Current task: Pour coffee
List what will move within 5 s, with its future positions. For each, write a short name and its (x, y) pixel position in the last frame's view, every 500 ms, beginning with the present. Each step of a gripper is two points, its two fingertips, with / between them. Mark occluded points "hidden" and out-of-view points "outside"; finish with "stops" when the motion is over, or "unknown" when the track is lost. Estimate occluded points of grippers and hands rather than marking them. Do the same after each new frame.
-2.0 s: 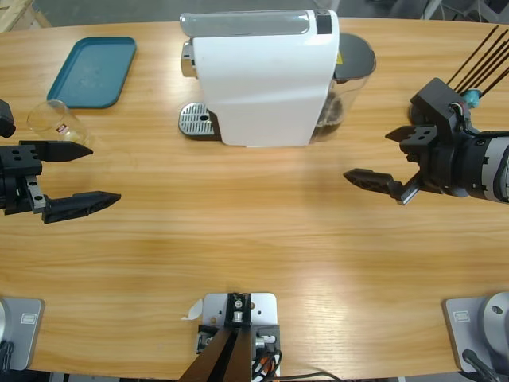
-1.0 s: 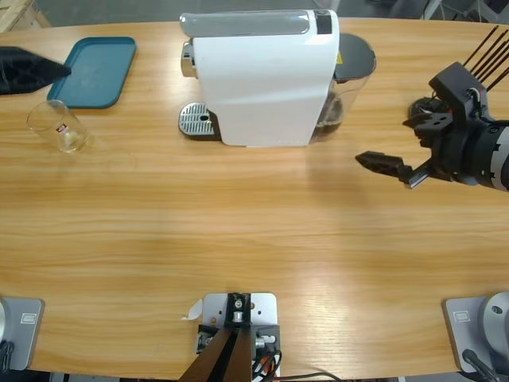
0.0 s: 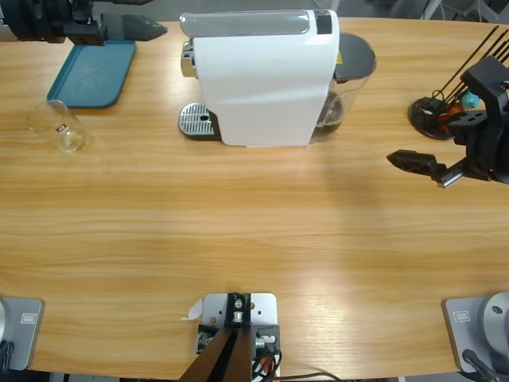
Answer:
silver coffee machine lid: (244, 24) (244, 24) (244, 24) (244, 24) (244, 22) (303, 8) stops
robot's left gripper: (144, 26)/outside (156, 28)/outside (157, 16)/outside (161, 22)/outside (158, 14)/outside outside (29, 3)/(53, 3) outside/(29, 140) (7, 124)/(48, 151) stops
robot's right gripper: (404, 162)/(456, 126) (404, 159)/(456, 124) (403, 160)/(455, 125) (403, 160)/(455, 125) (403, 160)/(455, 125) (402, 156)/(455, 122) (401, 157)/(454, 122) (474, 112)/outside (489, 96)/outside (464, 101)/outside (461, 100)/(506, 103)

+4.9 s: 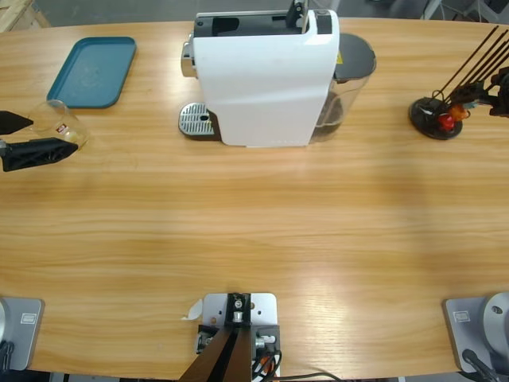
blue coffee capsule: (471, 98) hidden (470, 97) hidden hidden (471, 96) (482, 80) hidden hidden hidden hidden
robot's right gripper: (463, 98)/(507, 102) (467, 103)/(496, 106) (482, 104)/(482, 104) (468, 102)/(490, 103) (480, 104)/(481, 104) (481, 104)/(481, 104) (496, 84)/(497, 85) outside outside outside outside

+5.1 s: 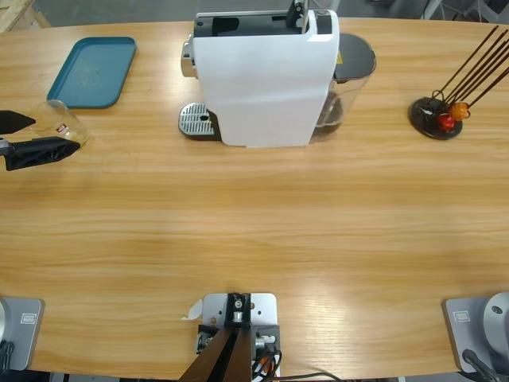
blue coffee capsule: hidden hidden (158, 1) (182, 3) (206, 5) (215, 10) (215, 14) hidden hidden hidden hidden
robot's right gripper: outside outside outside outside outside (228, 3)/(229, 2) (227, 4)/(228, 3) (227, 22)/(235, 1) (219, 38)/outside outside outside

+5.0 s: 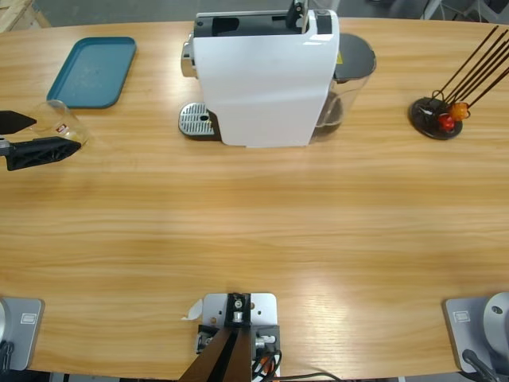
silver coffee machine lid: (303, 8) (303, 8) (303, 8) (303, 8) (301, 8) (297, 8) (292, 8) (289, 8) (286, 8) (284, 7) (276, 8)

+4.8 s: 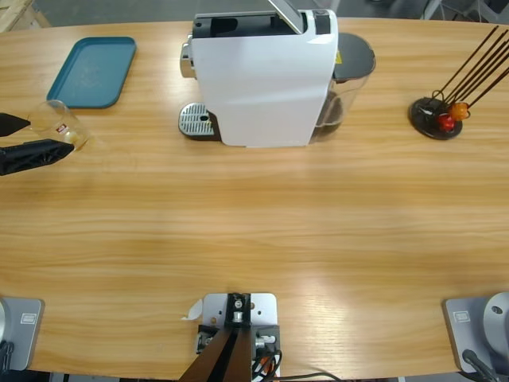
silver coffee machine lid: (283, 7) (265, 9) (254, 10) (253, 11) (248, 12) (246, 13) (244, 13) (243, 14) stops
robot's right gripper: outside outside (200, 2)/(200, 2) outside outside outside outside (216, 0)/(216, 0) (212, 4)/(212, 4) (206, 8)/(206, 8) (213, 24)/(213, 24)

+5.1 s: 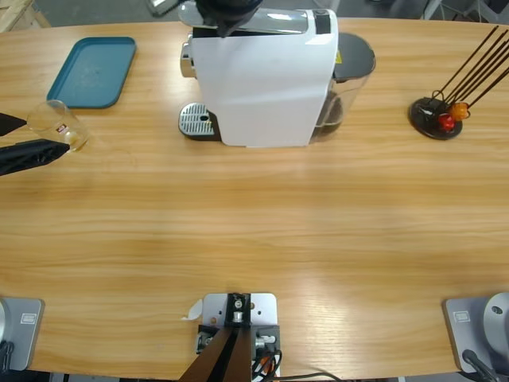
silver coffee machine lid: (243, 18) (244, 21) (288, 12) (303, 8) (303, 8) (298, 8) (286, 8) (272, 9) hidden hidden (244, 24)
robot's right gripper: (210, 31)/(210, 31) (221, 99)/(221, 99) (308, 25)/(308, 25) outside outside outside outside outside (213, 14)/(213, 14) (210, 24)/(210, 24) (208, 32)/(208, 32)

